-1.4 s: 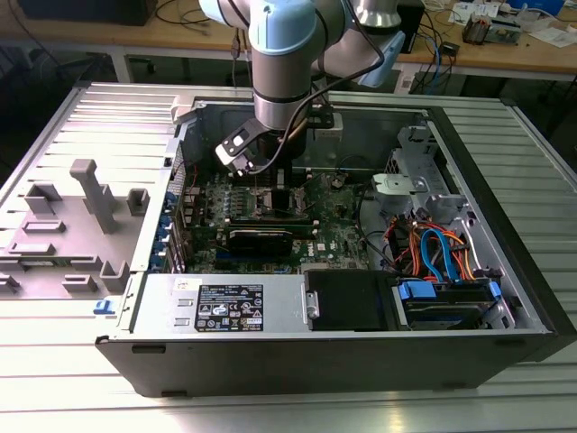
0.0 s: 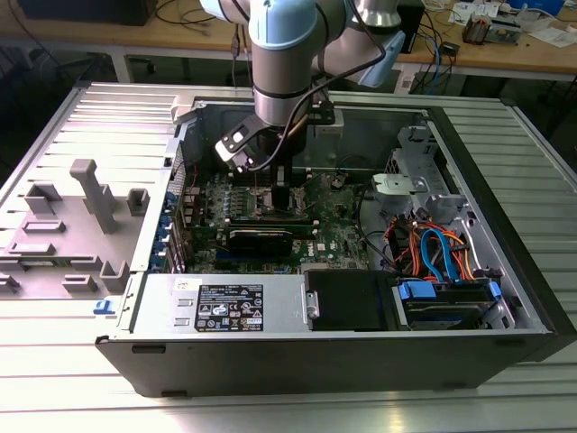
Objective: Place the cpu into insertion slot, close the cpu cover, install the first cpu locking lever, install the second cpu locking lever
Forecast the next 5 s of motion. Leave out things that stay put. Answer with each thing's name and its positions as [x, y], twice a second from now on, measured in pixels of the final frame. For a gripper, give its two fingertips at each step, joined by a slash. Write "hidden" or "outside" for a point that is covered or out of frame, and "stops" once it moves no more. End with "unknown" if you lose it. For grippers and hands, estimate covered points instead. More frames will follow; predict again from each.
gripper: [280, 211]/[281, 190] [281, 208]/[281, 187] [281, 206]/[282, 184] [281, 199]/[281, 187] [281, 195]/[281, 191] [281, 193]/[281, 193] stops

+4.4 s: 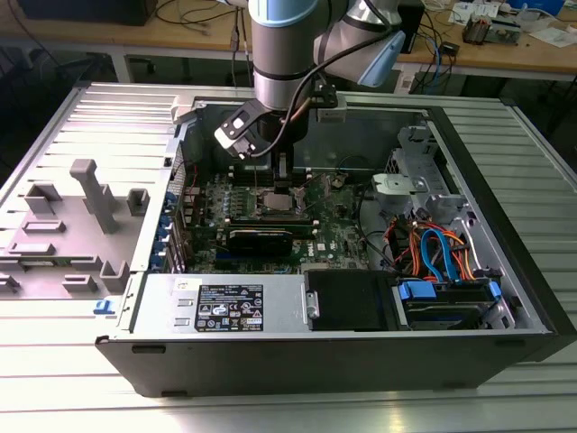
gripper: [281, 192]/[281, 191] [285, 191]/[285, 191] [285, 188]/[285, 188] [287, 185]/[287, 184] [296, 183]/[296, 183] [298, 182]/[298, 182] [298, 182]/[298, 182] [298, 182]/[298, 182] [300, 182]/[300, 182] [306, 182]/[306, 182] [309, 180]/[309, 180]

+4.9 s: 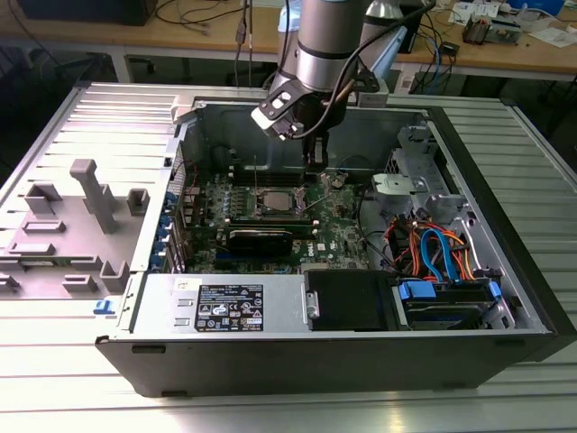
gripper: [308, 180]/[308, 180] [315, 180]/[315, 179] [320, 179]/[320, 178] [327, 179]/[327, 178] [337, 179]/[337, 178] [339, 179]/[339, 179] [338, 184]/[338, 184] [335, 186]/[335, 186] [331, 186]/[331, 186] stops

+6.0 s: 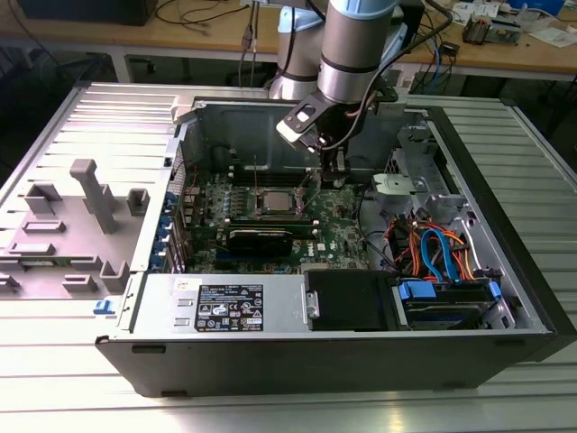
metal CPU cover frame: [308, 189] [307, 189] [305, 189] [304, 189] [302, 188] [300, 188] [299, 188] [294, 190] [289, 193] [285, 196] [280, 200]
gripper: [325, 186]/[325, 186] [322, 186]/[322, 186] [319, 186]/[319, 186] [316, 186]/[316, 186] [313, 186]/[313, 186] [310, 187]/[310, 186] [308, 187]/[308, 186] [306, 187]/[306, 186] [303, 187]/[303, 186] [301, 187]/[301, 187] [295, 188]/[295, 188]

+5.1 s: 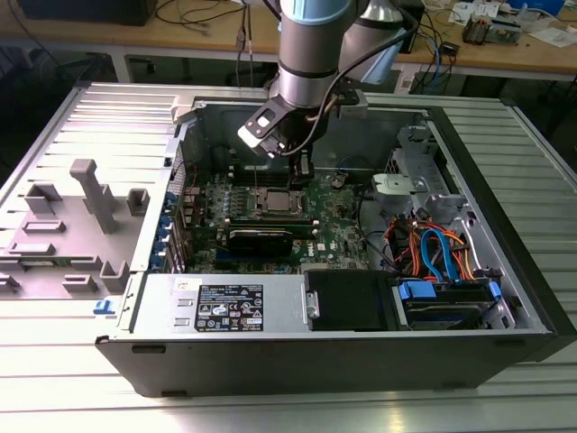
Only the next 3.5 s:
gripper: [294, 188]/[293, 188] [288, 189]/[288, 189] [284, 193]/[284, 192] [283, 194]/[283, 194] [283, 194]/[283, 194] [282, 194]/[282, 194] [280, 195]/[280, 194] [278, 196]/[278, 196]

